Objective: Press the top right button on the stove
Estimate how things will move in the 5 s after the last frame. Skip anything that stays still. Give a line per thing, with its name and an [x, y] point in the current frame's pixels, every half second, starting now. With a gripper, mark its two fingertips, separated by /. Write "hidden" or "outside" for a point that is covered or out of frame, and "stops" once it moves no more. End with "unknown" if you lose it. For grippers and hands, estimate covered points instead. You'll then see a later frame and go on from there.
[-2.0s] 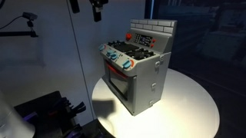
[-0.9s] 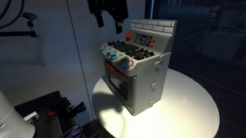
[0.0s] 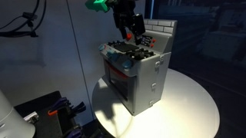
gripper: [138, 45]/[126, 39] [141, 45]/[130, 40] [142, 45]/[130, 40] [141, 48]/[130, 42] [145, 51]/[134, 44] [151, 50]/[139, 44] [154, 50]/[144, 44] [156, 51]/[146, 45] [158, 50]/[148, 44] [159, 49]/[150, 43] [160, 48]/[151, 42]

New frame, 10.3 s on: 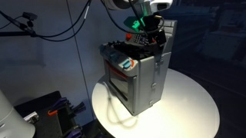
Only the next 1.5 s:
gripper: [160, 50]/[151, 44] [154, 46]/[145, 41] [143, 46]/[135, 40] [134, 44]/[125, 40]

